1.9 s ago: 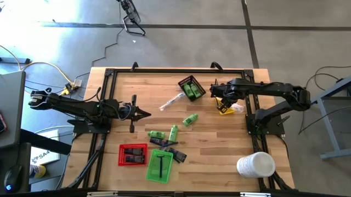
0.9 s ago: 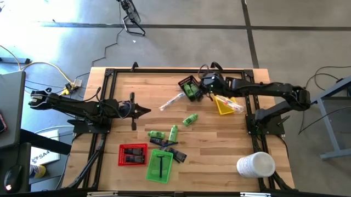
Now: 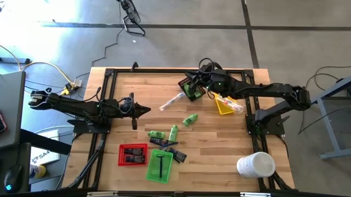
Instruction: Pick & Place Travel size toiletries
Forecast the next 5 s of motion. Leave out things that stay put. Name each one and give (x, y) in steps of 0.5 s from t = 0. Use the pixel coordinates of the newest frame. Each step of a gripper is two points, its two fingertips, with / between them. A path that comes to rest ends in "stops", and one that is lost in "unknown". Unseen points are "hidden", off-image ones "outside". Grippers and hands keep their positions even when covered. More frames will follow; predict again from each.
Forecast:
robot's left gripper: (151, 109)/(151, 109) (151, 109)/(151, 109) (150, 111)/(150, 111) (150, 112)/(150, 112) (150, 112)/(150, 112) (150, 110)/(150, 110) (150, 107)/(150, 107) (146, 112)/(146, 112) (141, 111)/(141, 111) stops
robot's right gripper: (186, 73)/(187, 72) (186, 74)/(187, 72) (182, 81)/(183, 79) (184, 89)/(184, 89) (185, 98)/(185, 98) (187, 103)/(187, 103) (198, 95)/(198, 95) (201, 102)/(201, 102) (205, 103)/(205, 103) (199, 104)/(199, 104) (194, 107)/(194, 107)

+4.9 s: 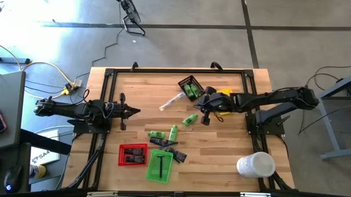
robot's right gripper: (194, 106)/(194, 106) (192, 110)/(192, 110) (191, 113)/(192, 108) (190, 116)/(191, 106) (189, 120)/(190, 111) (190, 125)/(191, 117) stops

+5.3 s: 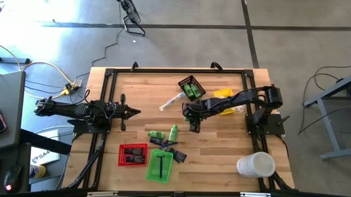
green bottle: (191, 116) (189, 100) (187, 92) (189, 89) (190, 88) hidden hidden hidden hidden hidden (190, 88)
robot's right gripper: (191, 122)/(192, 117) (188, 106)/(191, 100) (185, 97)/(188, 92) (189, 90)/(192, 86) (189, 90)/(194, 85) (188, 88)/(192, 84) (182, 88)/(184, 85) (177, 90)/(179, 87) (175, 97)/(175, 97) (185, 100)/(185, 100) (199, 106)/(199, 106)

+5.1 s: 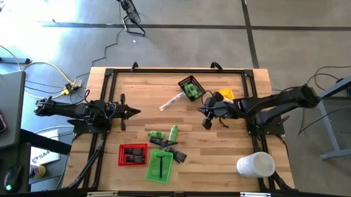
robot's left gripper: (141, 111)/(141, 111) (141, 112)/(141, 112) (141, 112)/(141, 112) (141, 112)/(141, 112) (141, 112)/(141, 112) (142, 114)/(142, 114) (151, 116)/(151, 116) (158, 121)/(158, 121) (163, 136)/(163, 136) (171, 143)/(171, 143) (175, 146)/(175, 146)
robot's right gripper: (198, 109)/(198, 109) (201, 110)/(201, 110) (204, 107)/(204, 107) (204, 110)/(204, 110) (213, 107)/(213, 107) (218, 105)/(218, 105) stops

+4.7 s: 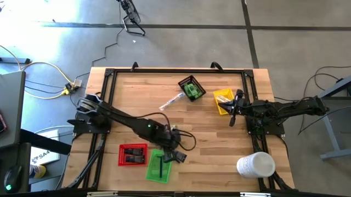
light green bottle: (173, 134) hidden hidden hidden (172, 129) (172, 129) (169, 128) (167, 126) (166, 125) (164, 120) (165, 119)
dark blue razor: hidden hidden (169, 144) (169, 142) (167, 138) (165, 136) stops
robot's left gripper: (174, 147)/(174, 147) (176, 144)/(176, 144) (176, 147)/(176, 147) (170, 138)/(170, 138) (164, 128)/(164, 128) (165, 124)/(165, 124) (177, 131)/(177, 131) (174, 132)/(174, 132) (172, 128)/(172, 128) (171, 121)/(171, 121) (166, 125)/(166, 125)

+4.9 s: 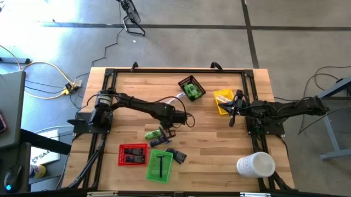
dark blue razor: (165, 136) (165, 136) (165, 136) (165, 136) (166, 136) (166, 136) (166, 136) hidden hidden hidden (166, 149)
robot's left gripper: (168, 124)/(168, 124) (164, 132)/(164, 132) (164, 130)/(164, 133) (165, 132)/(164, 137) (165, 133)/(163, 137) (165, 134)/(164, 136) (165, 133)/(164, 134) (165, 130)/(164, 131) (166, 127)/(166, 128) (166, 129)/(167, 130) (165, 149)/(165, 150)

